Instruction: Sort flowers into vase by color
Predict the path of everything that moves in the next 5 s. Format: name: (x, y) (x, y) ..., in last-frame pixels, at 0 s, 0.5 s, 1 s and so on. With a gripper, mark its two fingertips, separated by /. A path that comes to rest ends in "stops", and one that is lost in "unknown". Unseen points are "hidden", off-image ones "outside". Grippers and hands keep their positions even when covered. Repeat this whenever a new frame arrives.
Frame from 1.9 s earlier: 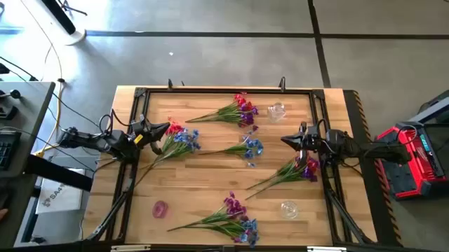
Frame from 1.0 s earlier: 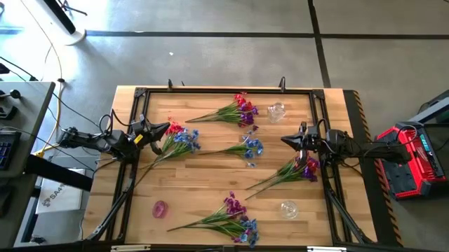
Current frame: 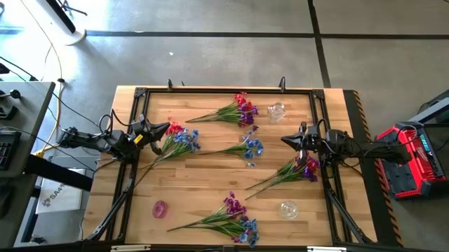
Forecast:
blue flower sprig: (240, 149) (240, 149) (240, 149) (240, 149) (240, 149) (240, 149) (240, 149) (240, 149) (244, 144) (253, 133) (262, 125)
robot's left gripper: (170, 124)/(170, 124) (170, 124)/(170, 124) (170, 124)/(170, 124) (176, 128)/(176, 129) (197, 132)/(199, 138) (216, 136)/(217, 143) (229, 142)/(230, 149) (227, 146)/(228, 153) (230, 148)/(230, 149) (240, 136)/(240, 136) (250, 126)/(250, 127)
robot's right gripper: (281, 139)/(281, 139) (281, 137)/(281, 137) (287, 121)/(287, 121) (280, 126)/(280, 126) (279, 125)/(279, 125) (276, 134)/(277, 131) (275, 139)/(276, 135) (275, 142)/(276, 138) (275, 142)/(276, 139) (281, 147)/(280, 141) (275, 141)/(277, 134)

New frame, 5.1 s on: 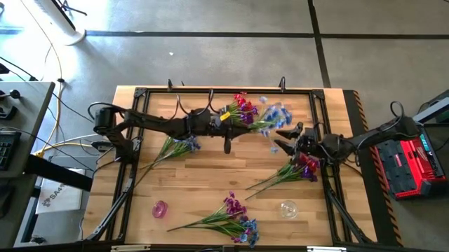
blue flower sprig: (263, 124) (266, 126) (262, 129) (264, 132) (267, 112) (285, 83) (284, 86) (281, 92) (278, 94) stops
robot's left gripper: (251, 130)/(251, 130) (254, 135)/(254, 135) (254, 138)/(254, 138) (253, 137)/(253, 139) (249, 139)/(250, 143) (250, 142)/(250, 147) (250, 142)/(250, 147) (248, 140)/(249, 145) (238, 134)/(239, 138) (224, 137)/(226, 142) (213, 140)/(215, 144)
robot's right gripper: (274, 139)/(275, 132) (254, 134)/(257, 127) (254, 136)/(256, 129) (252, 133)/(252, 133) (263, 104)/(263, 104) (283, 81)/(283, 81) (283, 87)/(283, 87) (281, 95)/(282, 95) (278, 89)/(286, 85) (288, 91)/(296, 86) (278, 113)/(284, 106)

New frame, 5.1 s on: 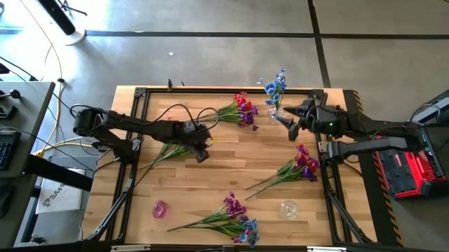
blue flower sprig: (175, 149) (175, 149) (176, 149) (177, 149) (181, 141) (184, 128) (178, 117) (166, 97) (162, 90) (170, 106) (173, 110)
red flower sprig: (165, 146) (165, 146) (165, 146) (165, 147) (171, 147) (179, 146) (180, 146) (179, 139) (184, 129) (184, 134) (183, 137)
robot's left gripper: (205, 142)/(207, 146) (180, 153)/(182, 157) (167, 156)/(169, 160) (170, 159)/(170, 160) (175, 151)/(175, 151) (177, 137)/(177, 137) (168, 128)/(168, 128) (168, 117)/(168, 117) (163, 111)/(163, 111) (164, 122)/(164, 122) (167, 123)/(167, 123)
robot's right gripper: (276, 118)/(282, 110) (270, 124)/(277, 116) (270, 129)/(277, 122) (267, 133)/(275, 125) (267, 134)/(274, 126) (261, 142)/(268, 134) (258, 144)/(264, 136) (257, 148)/(263, 139) (257, 151)/(263, 142) (256, 151)/(262, 143) (256, 156)/(261, 147)

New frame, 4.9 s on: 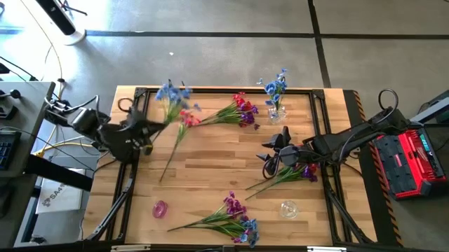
blue flower sprig: (171, 108) (178, 118) (182, 127) (183, 130) (183, 133) (179, 125) (168, 107) (154, 93) (167, 104) (181, 118) (201, 130)
red flower sprig: (181, 136) (190, 141) (192, 146) (191, 147) (191, 150) (190, 151) (188, 151) (186, 153) stops
robot's left gripper: (165, 125)/(165, 125) (171, 130)/(171, 130) (174, 141)/(174, 141) (174, 144)/(174, 144) (173, 148)/(173, 148) (173, 147)/(173, 147) (156, 114)/(156, 114) (146, 109)/(146, 109) (164, 122)/(164, 122) (176, 133)/(176, 133) (198, 145)/(198, 145)
robot's right gripper: (256, 155)/(261, 146) (248, 159)/(251, 149) (226, 164)/(229, 153) (207, 159)/(209, 151) (206, 149)/(206, 145) (206, 152)/(206, 152) (211, 160)/(211, 160) (206, 161)/(206, 161) (201, 160)/(203, 153) (213, 153)/(214, 145) (217, 155)/(216, 147)

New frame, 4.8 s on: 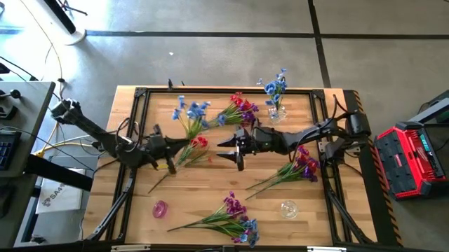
blue flower sprig: (193, 125) (213, 137) (215, 141) (218, 142) (226, 133) (253, 110) (291, 87) (297, 84) (289, 82) (286, 84) (284, 89)
robot's left gripper: (190, 140)/(190, 140) (210, 151)/(210, 151) (217, 155)/(217, 155) (217, 157)/(217, 157) (215, 154)/(216, 158) (211, 150)/(213, 156) stops
robot's right gripper: (217, 155)/(217, 147) (217, 157)/(216, 148) (217, 154)/(216, 147) (217, 151)/(217, 150) (224, 141)/(224, 141) (252, 119)/(252, 118) (288, 94)/(288, 94) (296, 92)/(296, 92) (286, 91)/(286, 91) (286, 93)/(286, 93) (280, 101)/(284, 101)

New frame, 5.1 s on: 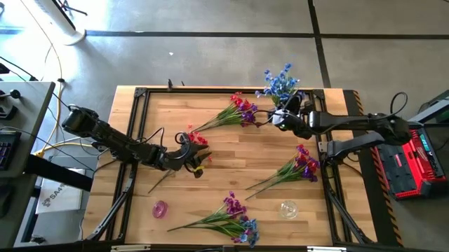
blue flower sprig: (283, 90) (281, 89) (283, 88) (280, 94) (278, 99) (278, 101) stops
robot's left gripper: (209, 148)/(212, 153) (207, 147)/(210, 153) (207, 147)/(210, 152) (207, 147)/(210, 152) (207, 146)/(210, 151) (207, 146)/(210, 152) (200, 145)/(203, 150) (204, 144)/(207, 149) (223, 145)/(224, 150) (213, 178)/(212, 182) (218, 230)/(218, 235)
robot's right gripper: (280, 102)/(284, 101) (278, 102)/(288, 99) (282, 102)/(296, 98) (279, 107)/(296, 100) (284, 107)/(299, 96) (286, 112)/(299, 102) (283, 116)/(294, 106) (286, 120)/(296, 107) (289, 127)/(301, 118) (286, 137)/(297, 132) (286, 158)/(292, 146)

